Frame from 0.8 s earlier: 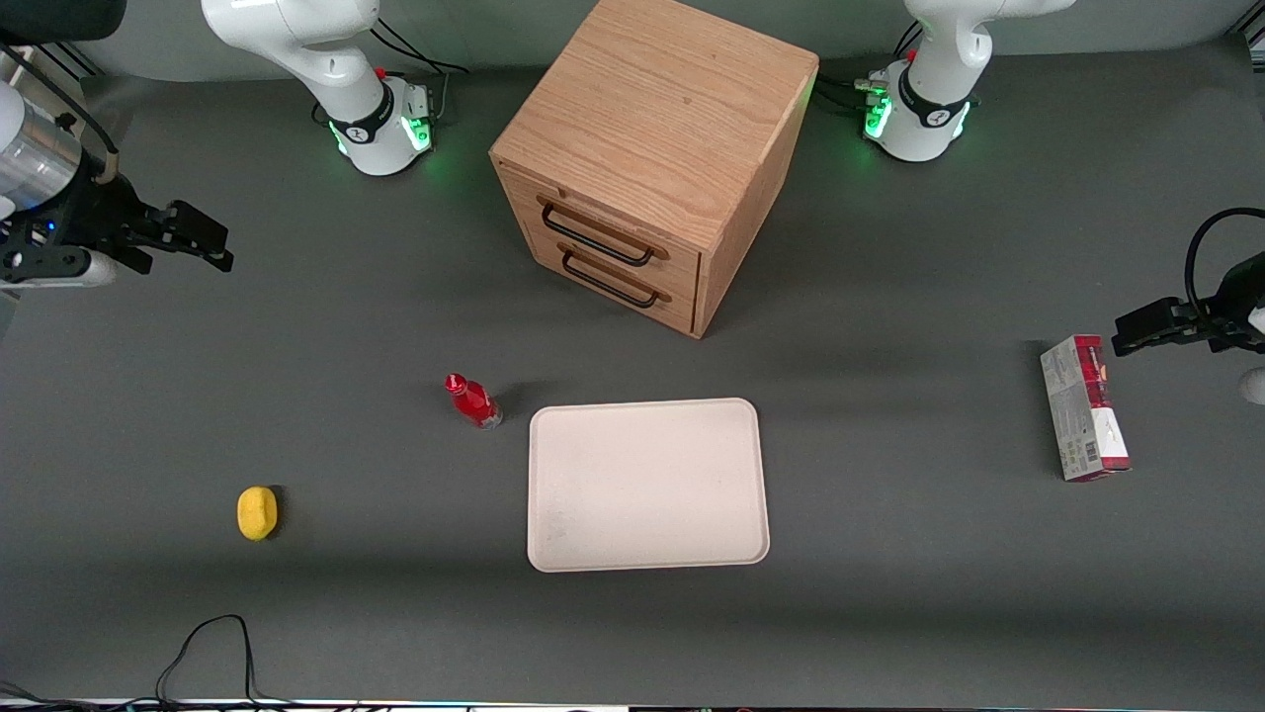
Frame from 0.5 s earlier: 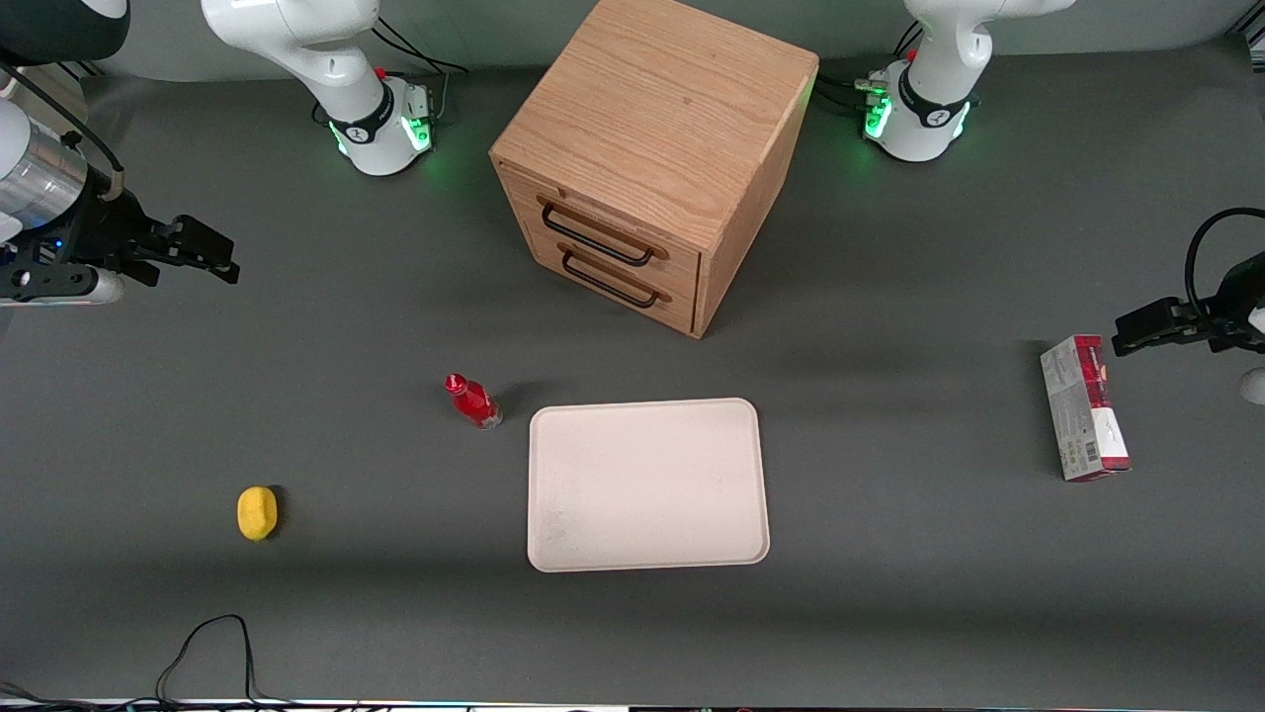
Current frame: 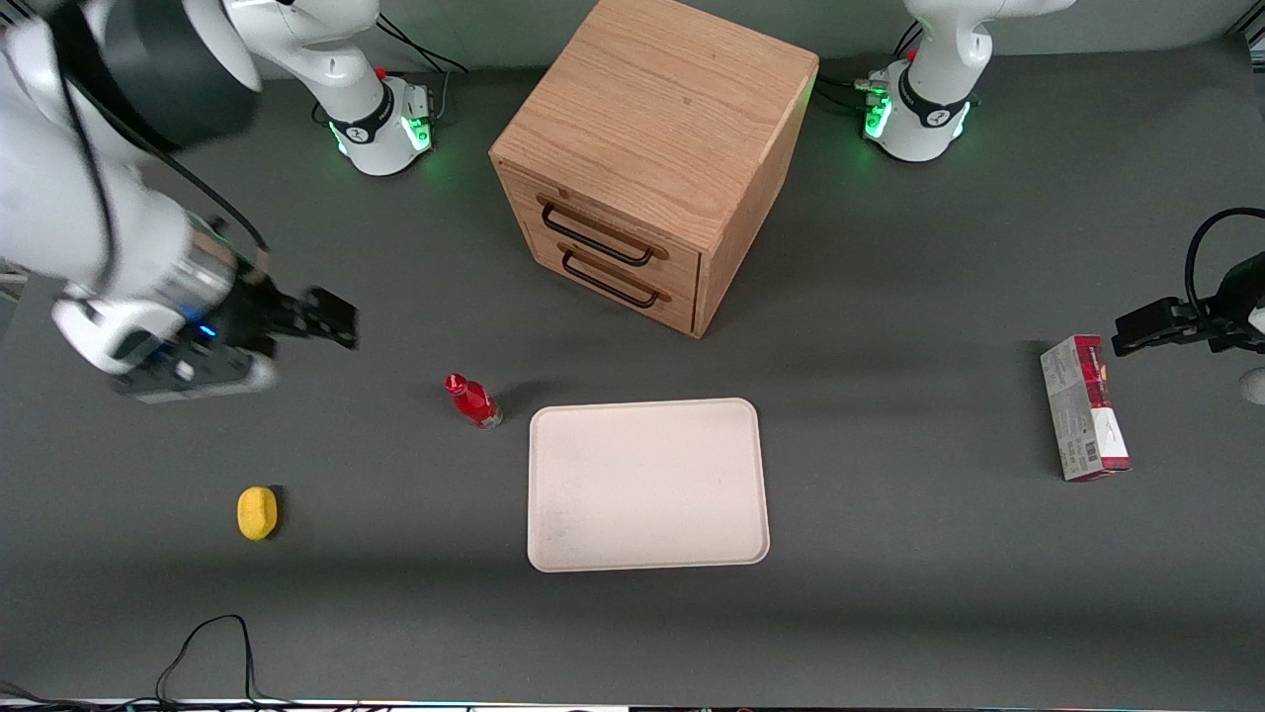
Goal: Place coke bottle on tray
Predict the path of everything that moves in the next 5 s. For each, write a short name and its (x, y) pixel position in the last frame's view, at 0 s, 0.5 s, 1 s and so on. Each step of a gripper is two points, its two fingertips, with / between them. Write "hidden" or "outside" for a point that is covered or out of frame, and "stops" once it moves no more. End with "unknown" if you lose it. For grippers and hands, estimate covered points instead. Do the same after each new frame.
red coke bottle: (472, 400) (472, 400) (472, 400) (472, 400) (460, 407) (440, 413) (434, 427) (503, 509) (536, 524) (547, 520) (547, 520)
gripper: (276, 350)/(351, 341) (386, 416)/(450, 415) (431, 399)/(487, 400) (438, 388)/(477, 388) (444, 401)/(463, 401) (362, 373)/(387, 373) (396, 412)/(421, 410) (477, 500)/(500, 497) (511, 513)/(532, 509) (524, 511)/(545, 507) (507, 515)/(556, 505)

